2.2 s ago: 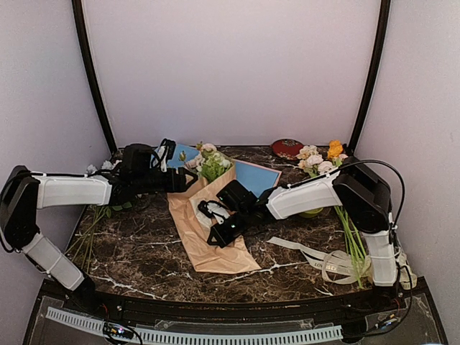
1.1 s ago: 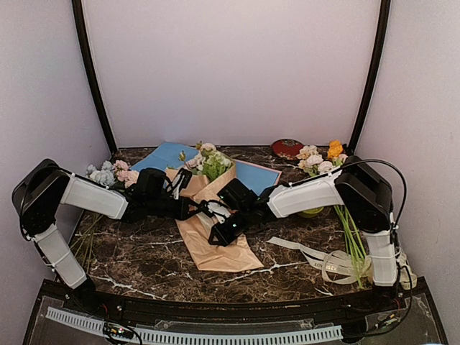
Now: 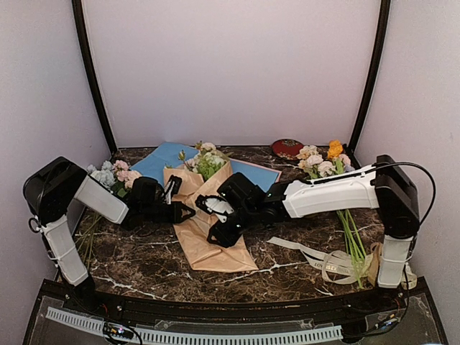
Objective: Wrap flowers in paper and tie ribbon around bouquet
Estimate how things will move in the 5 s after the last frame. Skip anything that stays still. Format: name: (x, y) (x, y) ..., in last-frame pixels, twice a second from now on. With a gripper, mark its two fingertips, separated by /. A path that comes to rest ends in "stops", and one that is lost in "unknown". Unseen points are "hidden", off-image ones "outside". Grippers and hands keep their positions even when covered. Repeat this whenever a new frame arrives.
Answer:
peach wrapping paper: (208, 221) (208, 221) (214, 220) (222, 217) (227, 216) stops
green-white hydrangea stem: (212, 175) (212, 175) (217, 176) (224, 179) (226, 180) (226, 180) (226, 179) (226, 179) (226, 178) (229, 179) (235, 179)
robot's left gripper: (194, 213)/(194, 213) (192, 213)/(195, 213) (185, 209)/(194, 210) (184, 216)/(193, 217) (183, 221)/(192, 223) (184, 229)/(194, 232) (183, 233)/(194, 239) (182, 234)/(193, 239) (183, 234)/(194, 240) stops
robot's right gripper: (209, 240)/(217, 231) (209, 236)/(209, 236) (241, 216)/(241, 216) (278, 189)/(286, 189) (229, 205)/(235, 200) (221, 230)/(226, 226) (221, 226)/(222, 226) (217, 214)/(218, 214) (213, 203)/(213, 203) (211, 207)/(214, 209) (228, 189)/(237, 191)

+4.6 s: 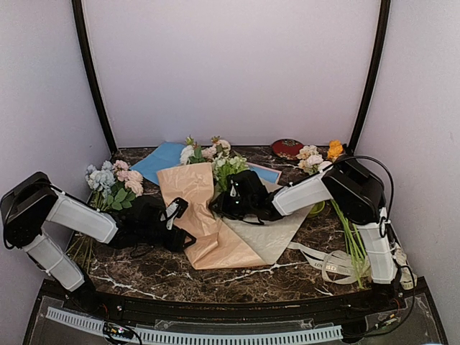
green-white hydrangea stem: (229, 180) (236, 179) (237, 179) (237, 179) (237, 179) (239, 179) (241, 180) stops
robot's left gripper: (185, 234)/(195, 240) (186, 233)/(197, 239) (188, 232)/(199, 239) (188, 232)/(199, 239) (192, 231)/(203, 239) (196, 230)/(207, 237) (198, 229)/(208, 237) (197, 235)/(207, 244) (196, 234)/(207, 244) (197, 231)/(208, 240) (198, 232)/(210, 240)
robot's right gripper: (210, 206)/(215, 209) (243, 185)/(253, 187) (299, 225)/(312, 232) (286, 220)/(291, 224) (266, 201)/(266, 201) (227, 197)/(228, 198) (242, 226)/(247, 225) (237, 263)/(239, 261) (256, 259)/(259, 258) (213, 230)/(217, 230) (213, 216)/(216, 215)

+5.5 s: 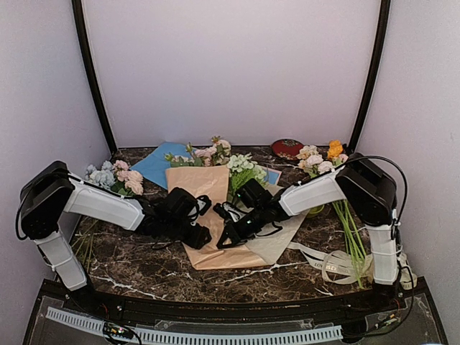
robot's left gripper: (197, 233)/(210, 240) (191, 239)/(199, 248) (199, 262)/(206, 272) (193, 249)/(203, 259) (195, 242)/(204, 252) (199, 249)/(206, 258) (200, 253)/(207, 261) (204, 256)/(210, 264) stops
robot's right gripper: (220, 246)/(220, 246) (219, 246)/(220, 246) (218, 244)/(219, 244) (219, 245)/(221, 245) (221, 245)/(223, 245) (224, 242)/(227, 241) (247, 167)/(280, 164) (255, 231)/(273, 244) (238, 256)/(250, 272) (245, 261)/(254, 272) (247, 258)/(247, 258)

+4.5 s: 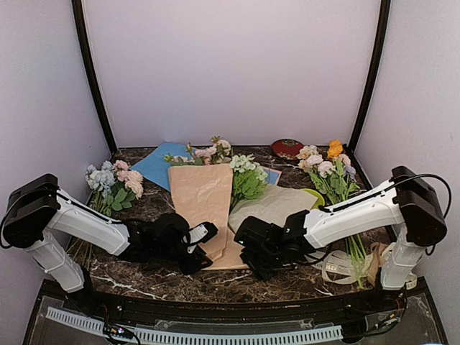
peach wrapping paper: (234, 216) (232, 214) (227, 210) (214, 211) (212, 208) (211, 209) (210, 212) (210, 210) (211, 204) (210, 204) (208, 207)
green-white hydrangea stem: (246, 181) (246, 181) (246, 181) (243, 181) hidden hidden (236, 183) (236, 183) hidden hidden (224, 181)
robot's left gripper: (205, 256)/(211, 264) (207, 255)/(213, 264) (211, 257)/(217, 266) (211, 262)/(216, 270) (208, 264)/(212, 272) (193, 257)/(200, 265) (180, 246)/(189, 250) (184, 242)/(193, 245) (188, 244)/(195, 247) (191, 243)/(199, 247) (193, 243)/(201, 247)
robot's right gripper: (245, 261)/(253, 271) (246, 256)/(246, 256) (231, 240)/(232, 240) (225, 249)/(225, 249) (212, 252)/(212, 252) (202, 252)/(202, 252) (218, 256)/(218, 256) (207, 254)/(207, 254) (199, 255)/(199, 255) (203, 251)/(203, 251) (192, 260)/(192, 260)

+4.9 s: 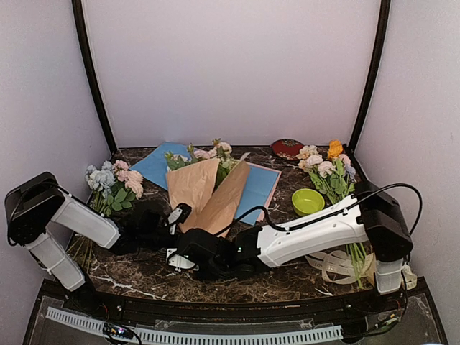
peach wrapping paper: (208, 207) (210, 206) (212, 204) (215, 206) (220, 207) (216, 205) stops
green-white hydrangea stem: (224, 181) (226, 181) (227, 182) (238, 181) (245, 181) (239, 181) (232, 181) (230, 181) hidden hidden hidden
robot's left gripper: (193, 243)/(201, 247) (189, 244)/(198, 249) (195, 236)/(205, 242) (199, 237)/(211, 245) (201, 237)/(213, 247) (204, 237)/(216, 247) (202, 239)/(214, 249) (195, 217)/(208, 225) (216, 227)/(226, 234) (219, 228)/(228, 234) (221, 228)/(229, 233)
robot's right gripper: (192, 257)/(192, 257) (198, 268)/(198, 268) (205, 261)/(205, 261) (224, 254)/(224, 254) (236, 250)/(236, 250) (218, 254)/(218, 253) (219, 262)/(219, 262) (219, 262)/(219, 262) (221, 261)/(221, 261) (223, 252)/(223, 252) (218, 263)/(218, 263)

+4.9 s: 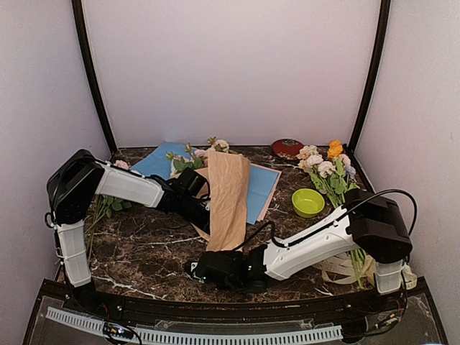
peach wrapping paper: (217, 202) (217, 202) (217, 202) (217, 202) (216, 204) (213, 208) stops
robot's left gripper: (221, 228)/(229, 233) (209, 207)/(220, 212) (192, 181)/(204, 184) (202, 198)/(211, 198) (198, 205)/(198, 205) (188, 220)/(188, 220) stops
robot's right gripper: (218, 264)/(218, 263) (216, 263)/(216, 263) (216, 263)/(216, 263) (216, 263)/(216, 263) (217, 264)/(217, 263) (217, 264)/(217, 263) (215, 271)/(220, 256) (199, 244)/(200, 243) (205, 280)/(205, 280) (227, 249)/(245, 248) (229, 264)/(229, 264)

